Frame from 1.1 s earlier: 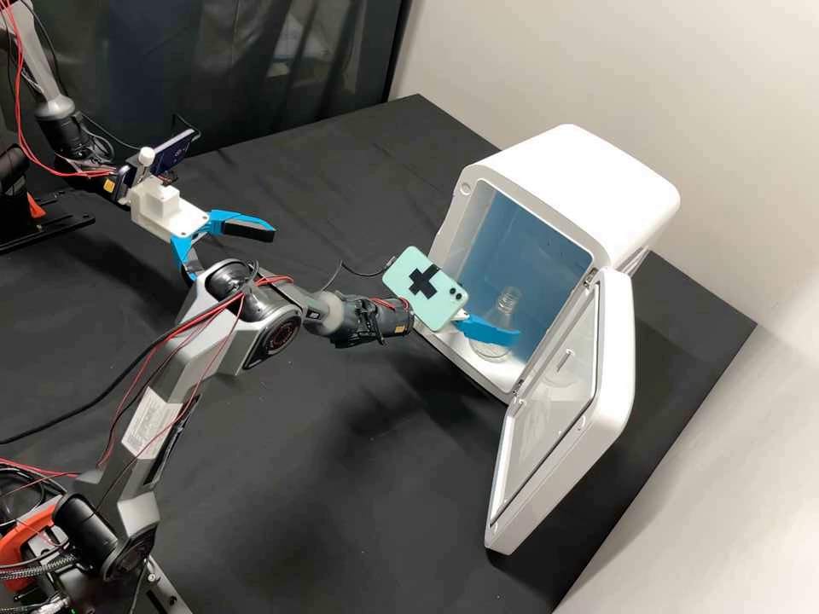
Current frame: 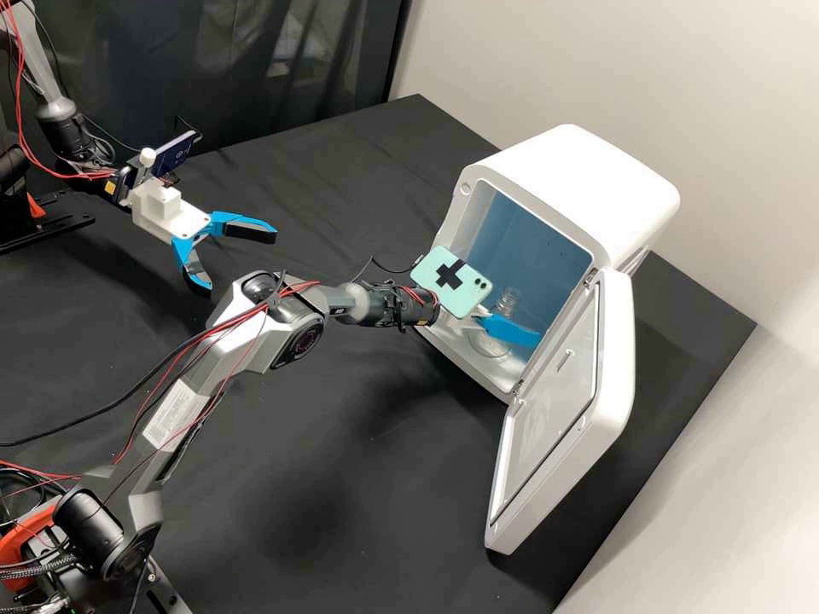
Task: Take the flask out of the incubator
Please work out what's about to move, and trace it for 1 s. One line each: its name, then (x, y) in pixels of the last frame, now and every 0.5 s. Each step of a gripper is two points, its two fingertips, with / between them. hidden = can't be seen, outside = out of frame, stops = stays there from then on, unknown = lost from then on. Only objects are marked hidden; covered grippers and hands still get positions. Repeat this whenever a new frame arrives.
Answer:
right gripper: (543, 342)/(502, 311) (546, 346)/(510, 317) (544, 358)/(517, 327)

